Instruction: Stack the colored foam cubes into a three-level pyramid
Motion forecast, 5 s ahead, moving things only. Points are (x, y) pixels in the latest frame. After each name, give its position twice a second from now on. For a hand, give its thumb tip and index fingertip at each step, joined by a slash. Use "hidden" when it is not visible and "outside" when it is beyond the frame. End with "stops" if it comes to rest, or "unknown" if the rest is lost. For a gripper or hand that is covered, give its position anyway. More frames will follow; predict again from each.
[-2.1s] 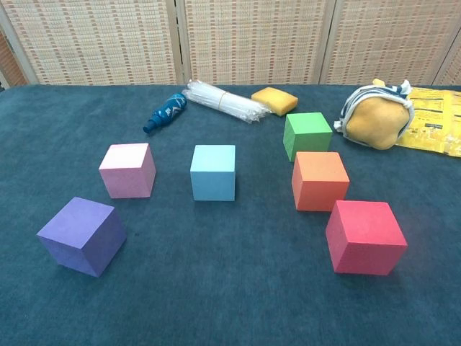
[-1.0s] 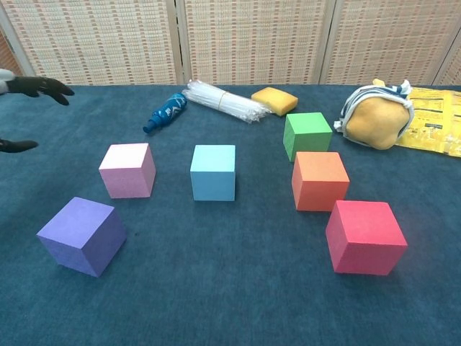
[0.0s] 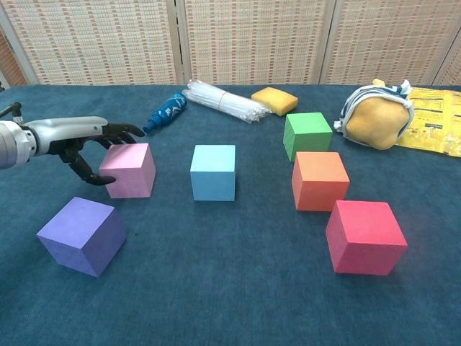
pink foam cube: (129, 170) (142, 168) (163, 167) (168, 172) (170, 172) (171, 172) (170, 172) (169, 172) (170, 172) (176, 172) (176, 172)
left robot hand: (115, 180)/(145, 135) (136, 174)/(161, 143) (157, 174)/(181, 143) (164, 178)/(187, 147) (166, 177)/(189, 147) (167, 181)/(193, 146) (163, 185)/(192, 141) (152, 179)/(183, 135) (139, 172)/(170, 131) (153, 176)/(187, 135) (132, 157)/(160, 113)

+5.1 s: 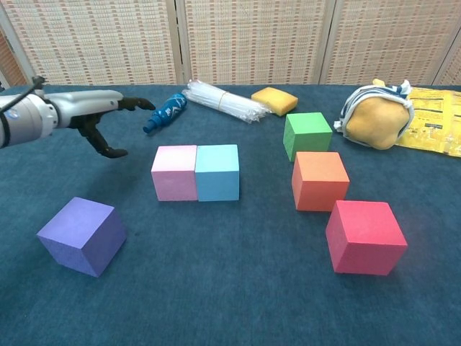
orange foam cube: (319, 181) (319, 181) (317, 181) (301, 177) (271, 172) (260, 172) (258, 172) (258, 173) (255, 173) stops
left robot hand: (128, 153)/(155, 109) (54, 133)/(86, 77) (35, 136)/(69, 76) (31, 140)/(66, 80) (29, 141)/(64, 81) (29, 142)/(63, 83) (31, 144)/(66, 85) (31, 147)/(66, 88) (30, 148)/(65, 89) (30, 147)/(65, 88) (19, 159)/(60, 102)
right robot hand: outside (373, 194)/(337, 141) (346, 194)/(323, 147) (310, 190)/(297, 149) (280, 184)/(268, 145) (267, 183)/(256, 145) (265, 184)/(254, 145) (265, 186)/(255, 146) (262, 187)/(251, 146) (260, 191)/(243, 144) (296, 169)/(271, 112)

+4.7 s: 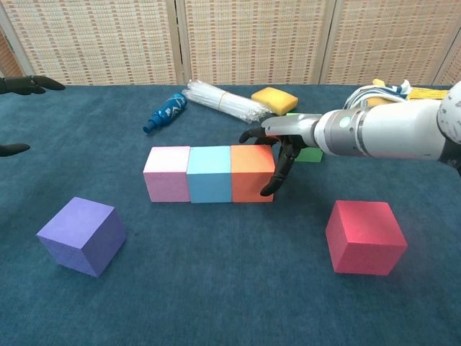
purple foam cube: (84, 236) (84, 236) (84, 236) (84, 236) (85, 217) (99, 155) (153, 132) (178, 128) (181, 136) (181, 140) (183, 141)
left robot hand: (30, 147)/(65, 88) (12, 166)/(56, 111) (5, 202)/(61, 144) (28, 241)/(90, 179) (57, 227)/(108, 173) (76, 163)/(110, 119) (138, 135)/(161, 99) (168, 129)/(187, 96) (171, 139)/(191, 105) (172, 144)/(193, 110) (174, 145)/(195, 106)
right robot hand: (261, 194)/(240, 142) (319, 153)/(292, 92) (397, 122)/(371, 57) (460, 112)/(444, 48) outside outside outside outside outside outside outside

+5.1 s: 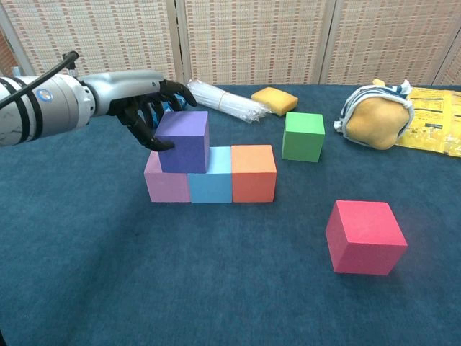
left robot hand: (174, 146)/(196, 105) (171, 151)/(198, 104) (167, 149)/(197, 98) (185, 146)/(212, 111) (192, 138)/(212, 107) (192, 143)/(208, 110) (193, 141)/(209, 109) (192, 145)/(208, 111) (192, 148)/(212, 94) (168, 132)/(194, 73) (88, 123)/(108, 58)

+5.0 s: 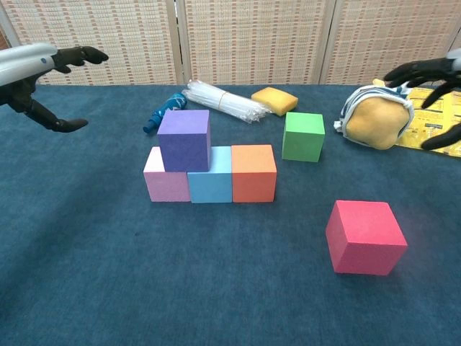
green foam cube: (303, 137) (303, 137) (303, 137) (300, 128) (285, 109) (259, 118) (243, 132) (236, 137) (234, 138) (233, 139) (231, 141)
left robot hand: (88, 123)/(108, 58) (57, 127)/(74, 66) (39, 129)/(53, 69) (16, 121)/(30, 59) (12, 128)/(30, 66) (8, 139)/(28, 76) (2, 145)/(21, 81) (1, 146)/(19, 83) stops
right robot hand: (422, 146)/(384, 79) (340, 141)/(315, 88) (315, 146)/(297, 108) (306, 142)/(294, 104) (294, 126)/(276, 78) (269, 134)/(249, 86) (252, 148)/(232, 102) (245, 153)/(225, 106) (242, 154)/(223, 108) (241, 156)/(222, 109) (239, 158)/(221, 110)

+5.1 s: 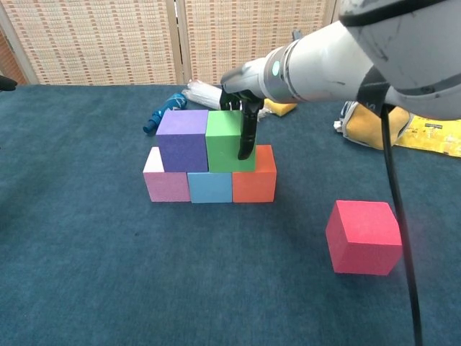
red foam cube: (364, 237) (364, 237) (364, 237) (364, 237) (364, 237) (364, 237) (362, 237) (316, 134) (238, 71) (210, 89) (205, 94)
left robot hand: (0, 149)/(17, 84) (1, 150)/(18, 84) (5, 146)/(19, 79) (0, 139)/(8, 71) outside outside outside outside outside outside outside
right robot hand: (239, 159)/(221, 110) (241, 161)/(221, 109) (251, 155)/(225, 99) (292, 133)/(258, 68) (361, 182)/(314, 110) (406, 260)/(352, 191) (382, 261)/(352, 200) (338, 153)/(306, 94) (257, 83)/(231, 32) (224, 97)/(204, 54) (220, 102)/(199, 60)

